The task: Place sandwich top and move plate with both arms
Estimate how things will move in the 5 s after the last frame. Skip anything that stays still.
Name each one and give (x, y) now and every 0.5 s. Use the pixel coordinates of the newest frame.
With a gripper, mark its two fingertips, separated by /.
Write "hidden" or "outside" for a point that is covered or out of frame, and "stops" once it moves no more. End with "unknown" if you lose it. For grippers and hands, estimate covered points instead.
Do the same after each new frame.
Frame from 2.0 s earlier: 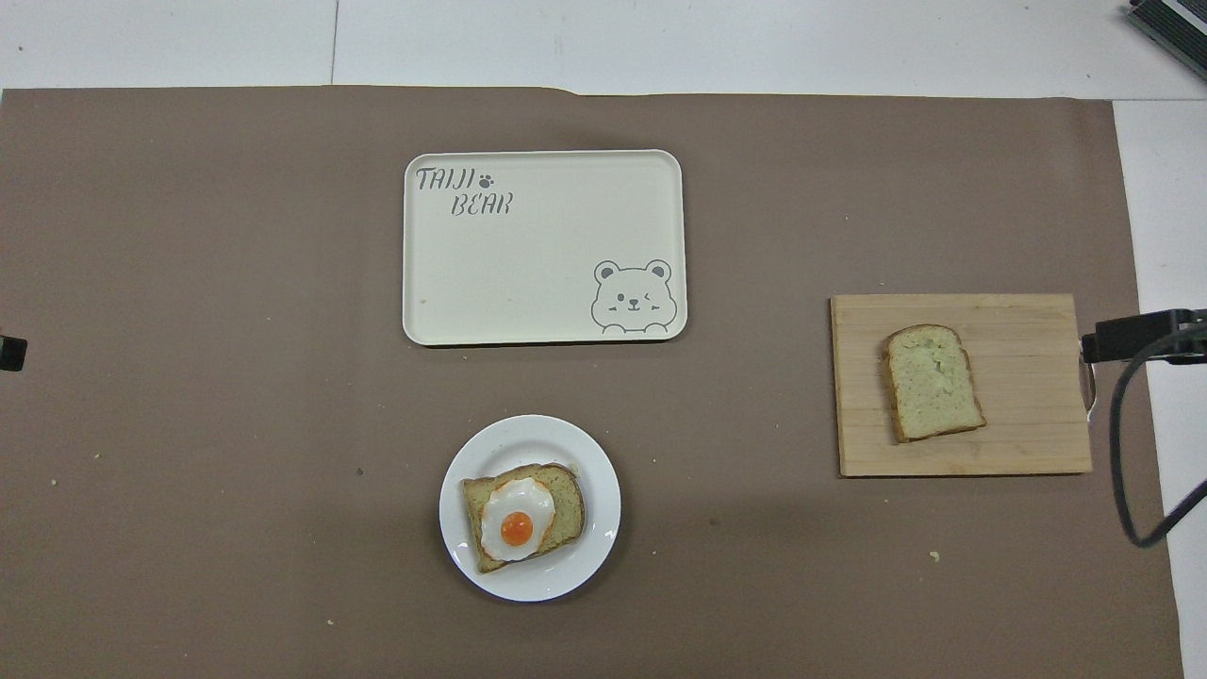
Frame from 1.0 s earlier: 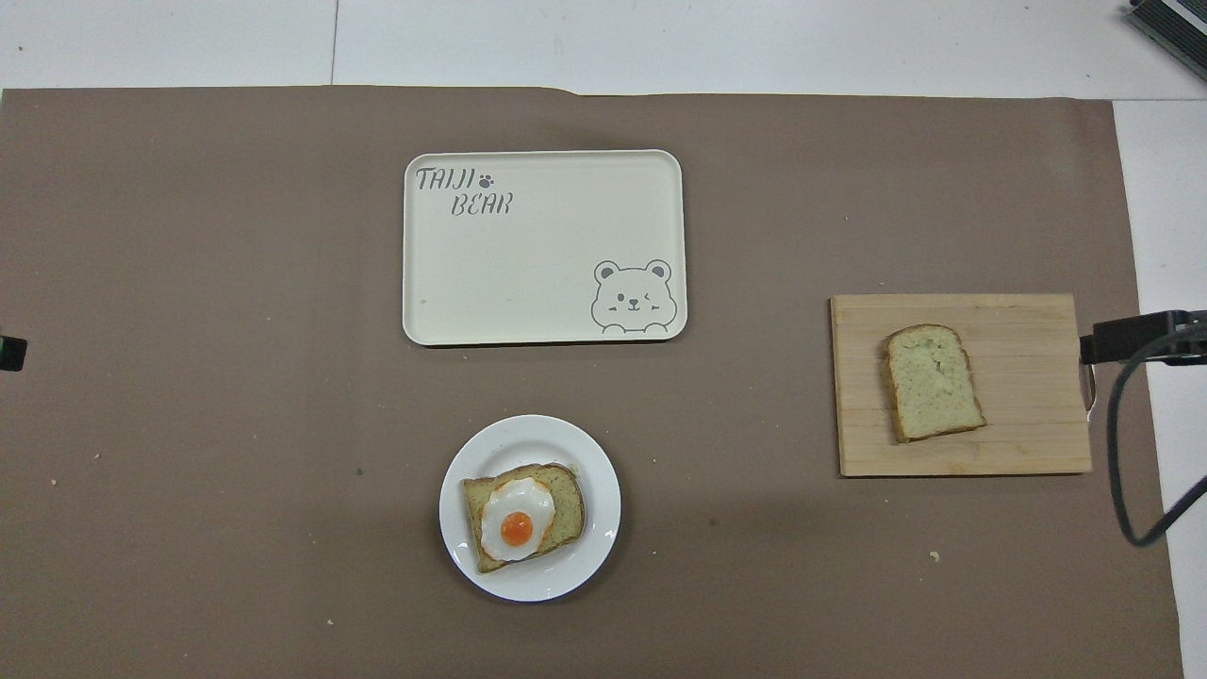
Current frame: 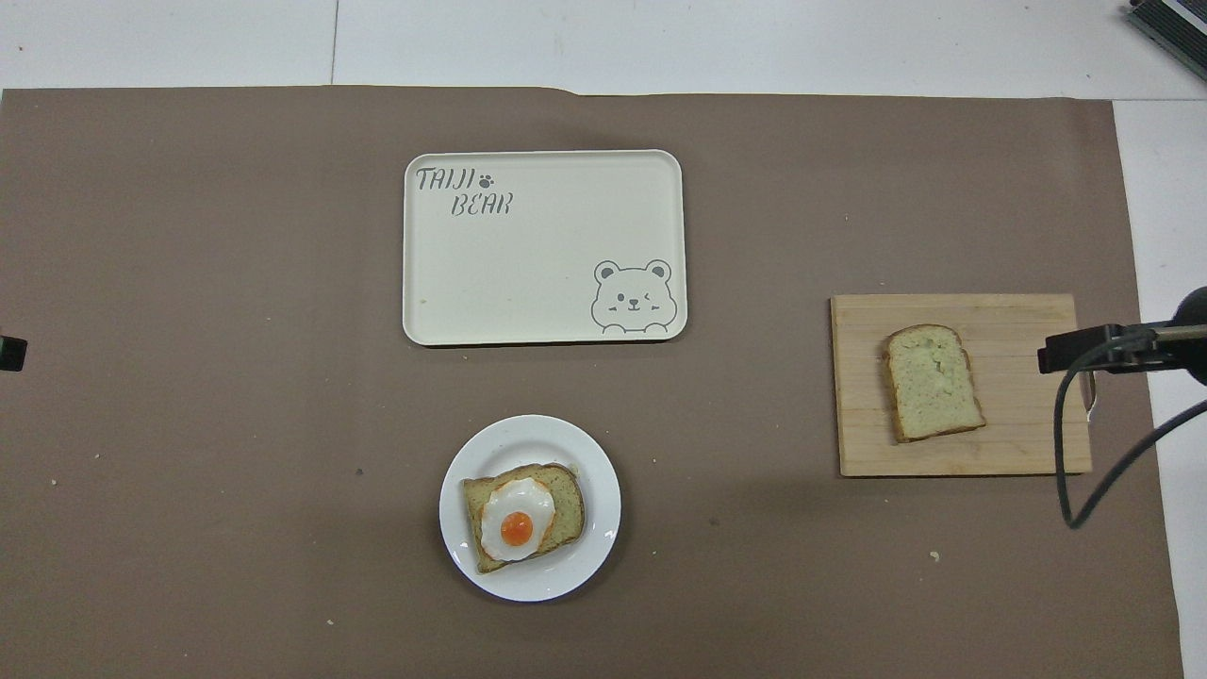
plain bread slice: (933, 383) (933, 383) (933, 383) (933, 383) (933, 383) (933, 383) (933, 383) (933, 383) (933, 382) (935, 379) (959, 378)
robot's right gripper: (1148, 358)/(1047, 360) (1061, 322)/(977, 330) (1041, 313)/(972, 328) (1016, 337)/(954, 354) (998, 357)/(939, 374) (993, 361)/(938, 378) (976, 367)/(941, 376) (963, 370)/(954, 372) (961, 371)/(957, 372) (965, 365)/(961, 366) (995, 367)/(991, 368)

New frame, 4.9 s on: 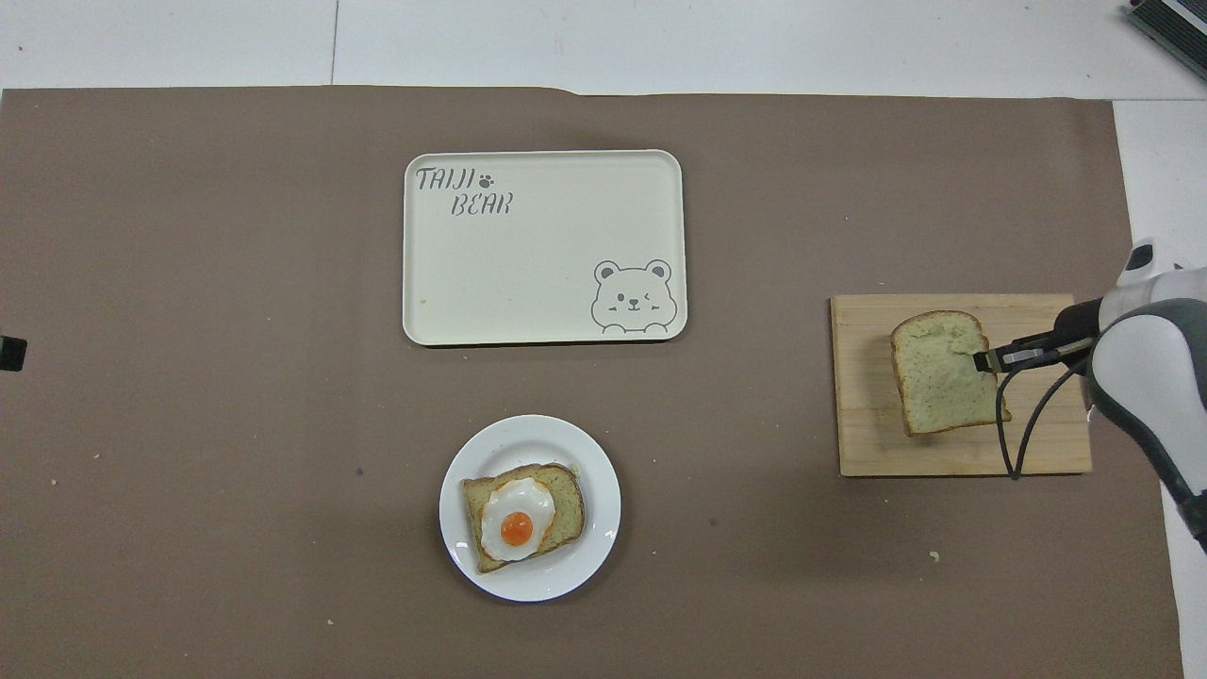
plain bread slice: (947, 373) (992, 390) (978, 392) (910, 392) (822, 397) (702, 417) (628, 450) (555, 479) (516, 492) stops
robot's right gripper: (984, 360)/(980, 362) (1034, 375)/(1030, 377) (1024, 381)/(1020, 382) (951, 386)/(946, 386) (869, 387)/(864, 386) (751, 409)/(746, 409) (668, 444)/(662, 443) (593, 468)/(587, 468) (547, 484)/(542, 485) (557, 488)/(552, 488) (610, 456)/(557, 461)

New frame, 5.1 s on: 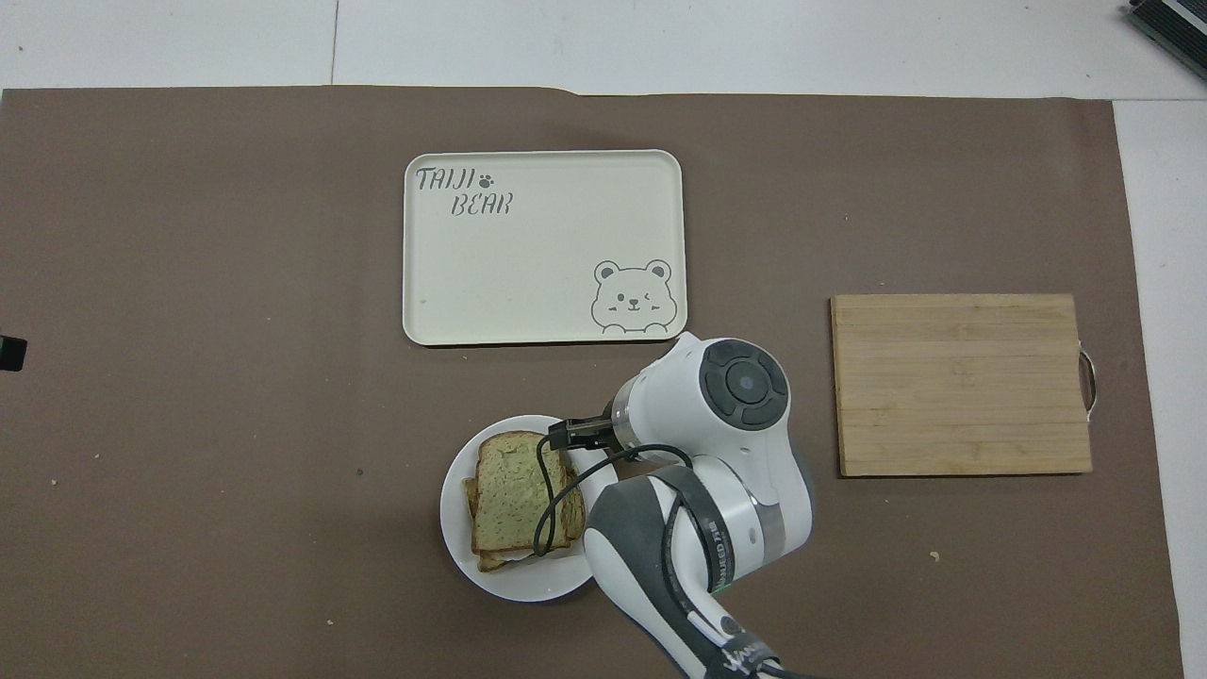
robot's left gripper: (9, 355)/outside (8, 370)/outside (115, 417)/(20, 408) (276, 437)/(207, 432) (371, 436)/(317, 435) (420, 471)/(381, 468) (441, 495)/(413, 492) (455, 502)/(435, 501) (455, 516)/(446, 515) (462, 518)/(454, 518) (462, 522)/(456, 522)
robot's right gripper: (635, 435)/(568, 441) (738, 384)/(665, 391) (817, 373)/(737, 378) (921, 378)/(840, 377) (1033, 359)/(951, 353) (1139, 338)/(1037, 334) (1166, 329)/(1059, 333) (1178, 324)/(1069, 330) (1171, 333)/(1062, 339) stops

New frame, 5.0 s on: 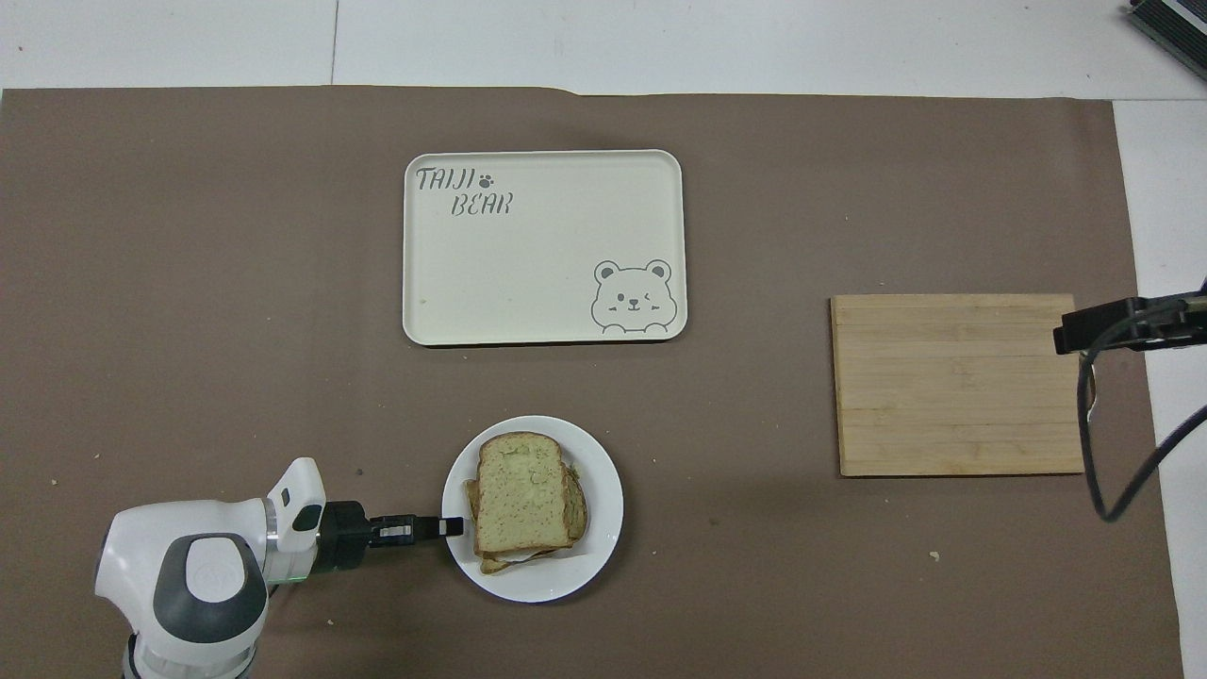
plain bread slice: (522, 494) (527, 496) (532, 493) (538, 463) (522, 382) (506, 287) (512, 200) (537, 204) stops
white round plate: (534, 509) (536, 510) (542, 508) (548, 478) (534, 398) (519, 304) (523, 217) (543, 221) stops
bread slice with fried egg: (526, 517) (529, 519) (534, 515) (539, 486) (526, 405) (509, 312) (514, 228) (535, 230) stops
robot's left gripper: (462, 522)/(456, 522) (470, 529)/(468, 529) (473, 530)/(471, 531) (478, 502)/(477, 502) (465, 427)/(464, 427) (445, 334)/(444, 334) (456, 250)/(455, 252) (482, 250)/(481, 252) (475, 249)/(468, 253) (402, 224)/(347, 223) (220, 233)/(133, 209)

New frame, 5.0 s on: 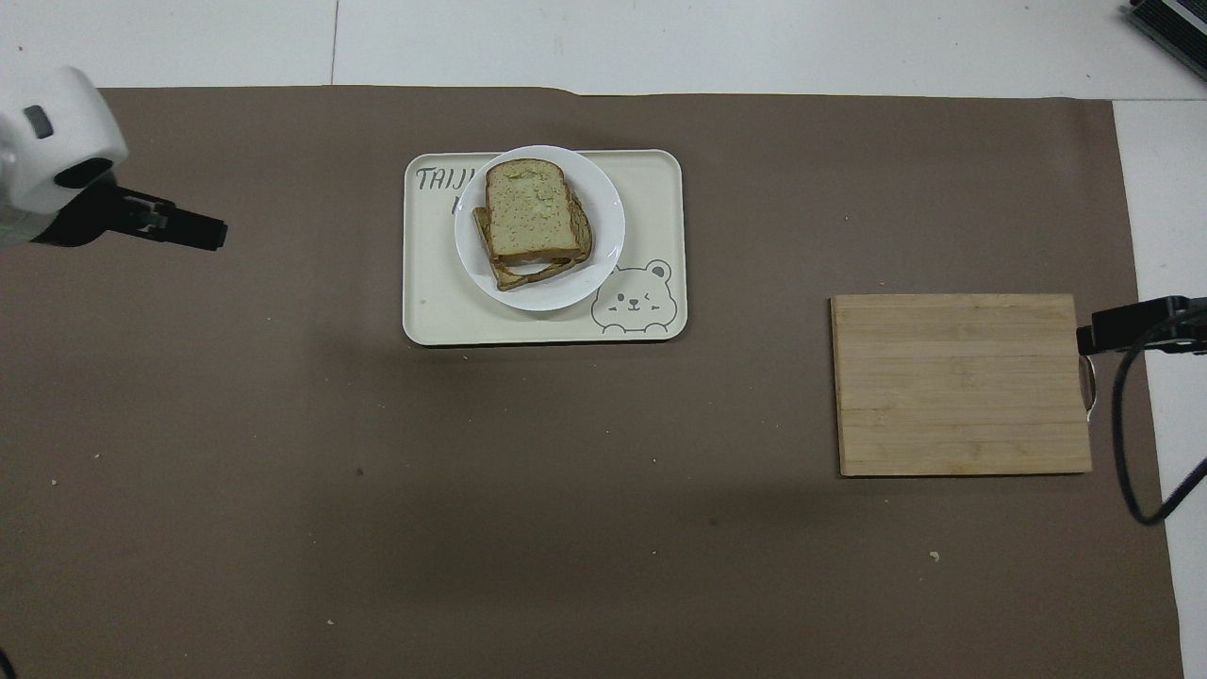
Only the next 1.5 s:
robot's left gripper: (219, 233)/(131, 210) (32, 308)/outside outside outside

